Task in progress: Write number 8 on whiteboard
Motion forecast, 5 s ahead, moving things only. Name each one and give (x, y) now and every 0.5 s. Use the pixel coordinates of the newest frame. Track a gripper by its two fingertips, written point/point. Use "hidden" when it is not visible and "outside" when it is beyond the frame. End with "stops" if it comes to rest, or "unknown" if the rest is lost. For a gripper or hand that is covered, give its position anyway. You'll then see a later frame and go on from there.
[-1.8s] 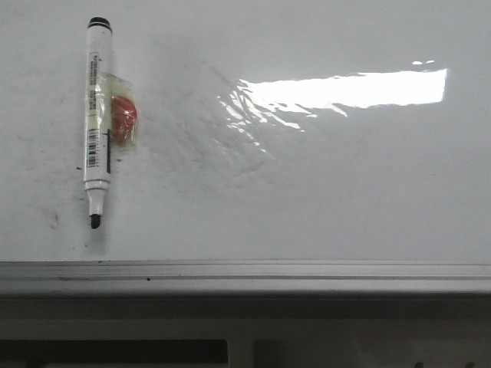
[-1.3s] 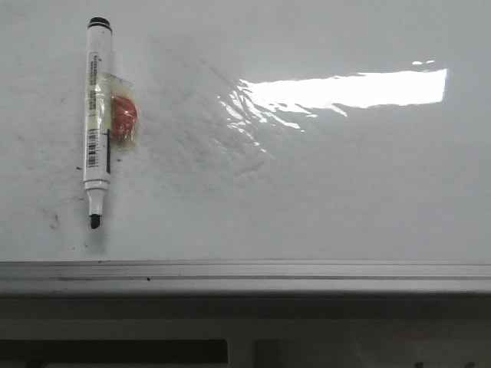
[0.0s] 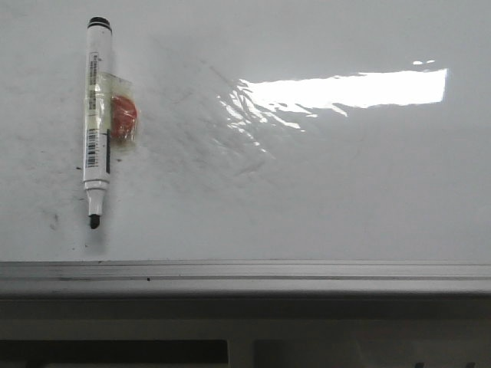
white marker with taped red magnet: (103, 120) (103, 120) (103, 120) (103, 120) (103, 120) (103, 120) (104, 120) (125, 134) (142, 143) (156, 150) (171, 151)
left gripper: outside outside outside outside outside (61, 110)/(42, 100) (114, 150)/(103, 159) (127, 175)/(109, 172) (139, 191)/(119, 177) (151, 203)/(130, 178) (156, 206)/(134, 170)

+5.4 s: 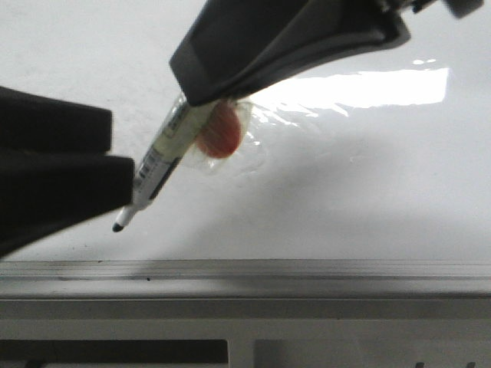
white marker with taped red magnet: (188, 130) (243, 83) (297, 36) (316, 5) (275, 1) (219, 10) (196, 38) (176, 64) (151, 100) (126, 137) (106, 166)
left gripper: (134, 181)/(111, 131) outside outside outside outside (31, 109)/(15, 78) (109, 111)/(91, 88) (170, 113)/(150, 96) (153, 119)/(129, 112) (136, 125)/(108, 128) (122, 130)/(91, 141)
right gripper: (180, 84)/(215, 84) outside outside outside outside outside outside (164, 10)/(209, 10) (173, 7)/(220, 9) (181, 3)/(230, 8) (188, 0)/(238, 7)

